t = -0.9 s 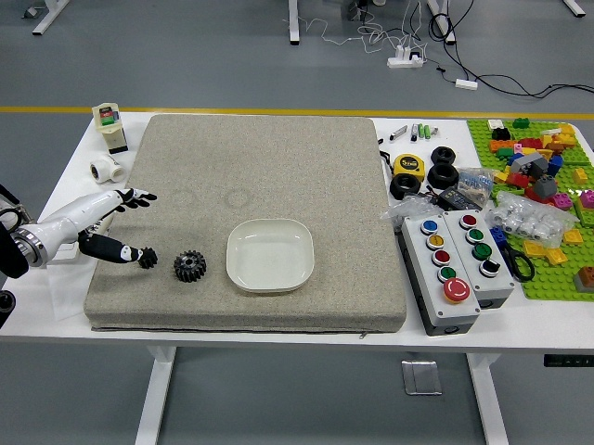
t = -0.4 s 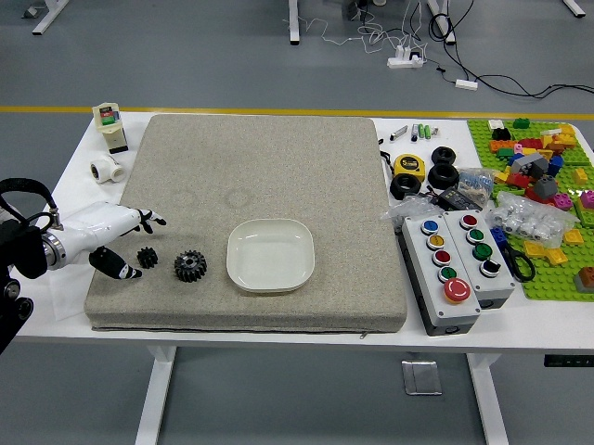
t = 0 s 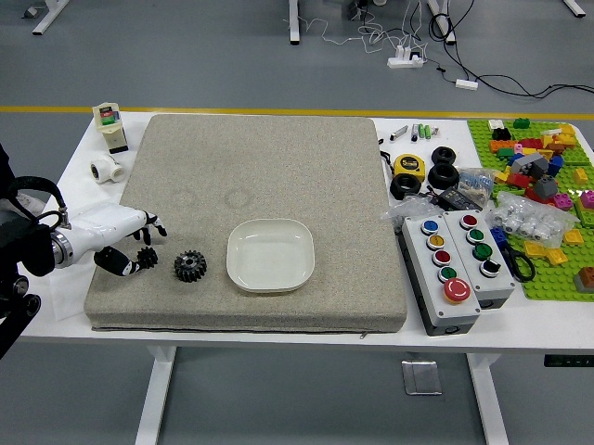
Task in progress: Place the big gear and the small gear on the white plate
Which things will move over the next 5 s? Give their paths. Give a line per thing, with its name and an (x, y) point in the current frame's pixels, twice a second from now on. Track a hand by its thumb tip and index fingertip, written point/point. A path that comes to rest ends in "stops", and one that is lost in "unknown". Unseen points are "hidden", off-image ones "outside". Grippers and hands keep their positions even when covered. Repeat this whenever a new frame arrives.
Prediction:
small black gear: (148, 258) (149, 256) (186, 233) (226, 235) (252, 267) (251, 279) stops
big black gear: (190, 266) (190, 266) (190, 266) (190, 266) (190, 266) (190, 266) (190, 266) (190, 266) (190, 266) (194, 245) (233, 230)
white and black robot hand: (145, 264)/(148, 244) (148, 261)/(148, 248) (184, 239)/(184, 225) (223, 243)/(224, 224) (252, 272)/(260, 229) (239, 262)/(256, 197) (193, 273)/(214, 214) (189, 287)/(210, 234) (191, 284)/(198, 246) (195, 263)/(196, 231) (234, 248)/(236, 215)

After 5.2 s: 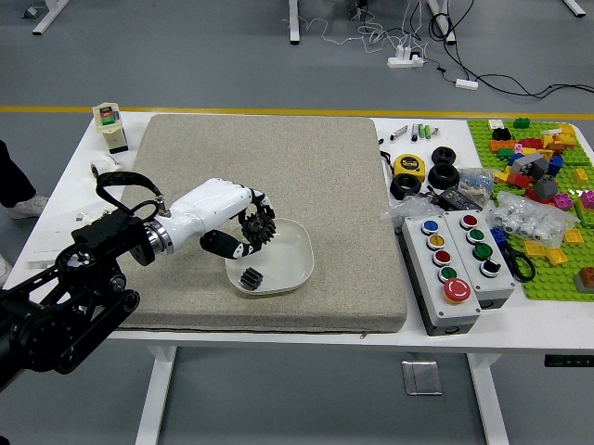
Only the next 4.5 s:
big black gear: (258, 228) (275, 250) (280, 258) stops
white and black robot hand: (259, 247)/(262, 213) (270, 250)/(276, 202) (247, 221)/(247, 156) (193, 193)/(183, 150) (119, 166)/(122, 156) (58, 140)/(88, 146) (49, 142)/(82, 149) (45, 144)/(74, 149) (42, 145)/(68, 150) (42, 145)/(67, 150)

